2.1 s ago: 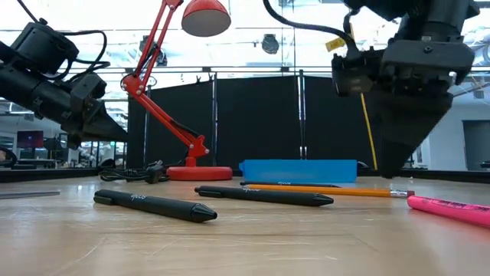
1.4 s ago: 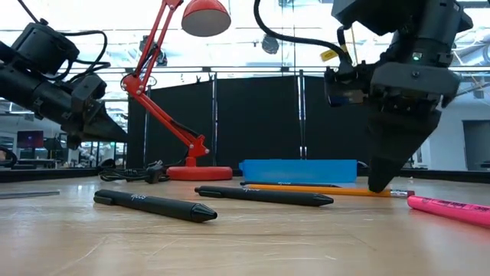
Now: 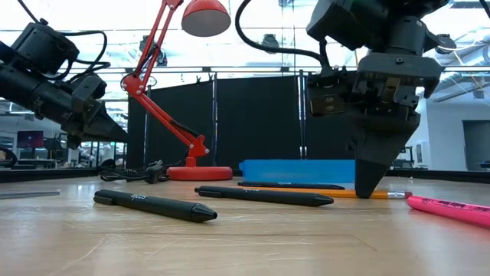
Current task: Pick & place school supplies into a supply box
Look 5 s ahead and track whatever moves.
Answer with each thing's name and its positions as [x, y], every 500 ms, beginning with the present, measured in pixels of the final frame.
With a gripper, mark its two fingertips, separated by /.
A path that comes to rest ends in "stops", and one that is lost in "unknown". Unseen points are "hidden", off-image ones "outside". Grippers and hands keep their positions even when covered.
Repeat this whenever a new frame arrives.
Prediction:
orange pencil: [325, 192] [325, 191] [318, 191] [312, 190] [300, 162] [301, 129] [289, 129] [289, 138] [289, 146] [291, 151] [292, 153]
robot's right gripper: [363, 213]/[363, 213] [356, 204]/[356, 204] [347, 201]/[347, 201] [343, 198]/[343, 198] [331, 171]/[331, 171] [326, 138]/[326, 138] [314, 136]/[314, 136] [314, 141]/[314, 141] [313, 148]/[313, 148] [316, 155]/[316, 154] [316, 154]/[316, 154]

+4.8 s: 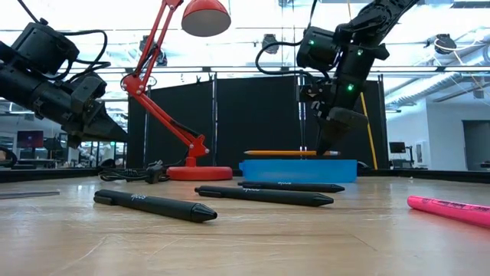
orange pencil: [292, 153] [292, 153] [300, 172] [298, 175] stops
robot's right gripper: [316, 155]/[316, 155] [316, 155]/[315, 155] [322, 169]/[322, 168] [314, 166]/[314, 164] [310, 158]/[310, 157] [294, 128]/[295, 129] [292, 126]/[293, 129] [293, 164]/[296, 167] [284, 182]/[289, 179] [284, 183]/[289, 181] [295, 197]/[300, 195]

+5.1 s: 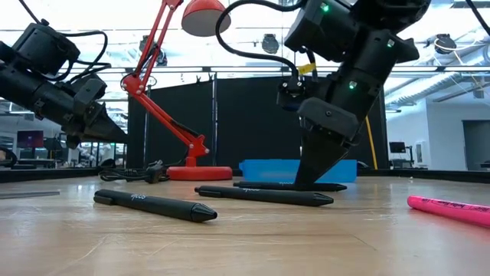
black pen: [290, 186] [290, 186] [287, 186] [284, 184] [282, 180] [280, 178] [273, 138] [276, 113] [293, 135] [301, 151] [303, 156]
robot's right gripper: [293, 196]/[297, 194] [295, 198]/[296, 197] [290, 195]/[290, 194] [286, 188]/[286, 188] [284, 185]/[284, 184] [282, 182]/[282, 182] [275, 151]/[275, 150] [277, 111]/[277, 111] [297, 137]/[297, 137] [307, 153]/[307, 153] [308, 158]/[308, 158]

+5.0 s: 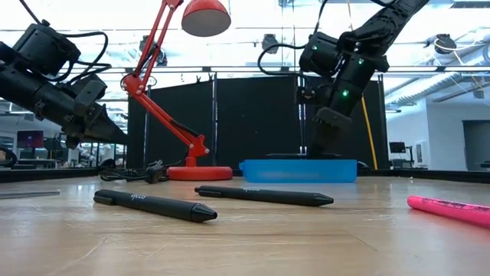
robot's right gripper: [308, 158]/[308, 158] [305, 156]/[305, 156] [296, 151]/[298, 150] [278, 137]/[280, 136] [253, 95]/[255, 96] [251, 51]/[252, 55] [261, 49]/[261, 56] [259, 57]/[260, 66] [221, 112]/[225, 118] [260, 149]/[264, 152] [257, 146]/[261, 153]

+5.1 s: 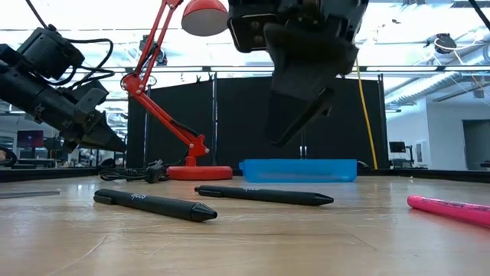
black pen: [264, 195] [264, 195] [264, 195] [264, 195] [260, 195] [254, 195] [256, 192] [266, 179] [274, 155] [274, 148] [274, 142]
robot's right gripper: [256, 147]/[260, 153] [261, 175]/[267, 179] [248, 168]/[257, 174] [243, 202]/[252, 205] [239, 211]/[247, 212] [242, 211]/[243, 211] [239, 207]/[239, 207] [249, 172]/[249, 172] [263, 159]/[263, 158] [263, 130]/[263, 130] [269, 145]/[269, 144]

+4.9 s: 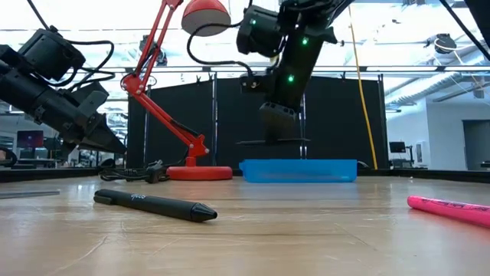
black pen: [273, 142] [276, 145] [278, 148] [279, 151] hidden hidden hidden hidden hidden hidden hidden
robot's left gripper: [125, 150]/[126, 149] [125, 150]/[126, 149] [125, 150]/[126, 149] [125, 150]/[126, 149] [125, 150]/[126, 149] [125, 150]/[126, 150] [124, 151]/[125, 150] [125, 150]/[126, 150] [130, 143]/[131, 142] [131, 142]/[132, 140] [128, 147]/[129, 146]
robot's right gripper: [268, 144]/[268, 143] [274, 151]/[275, 150] [274, 153]/[275, 153] [274, 154]/[275, 153] [273, 154]/[275, 152] [290, 156]/[293, 154] [321, 149]/[324, 146] [349, 126]/[352, 123] [384, 123]/[389, 120] [449, 119]/[455, 118] outside

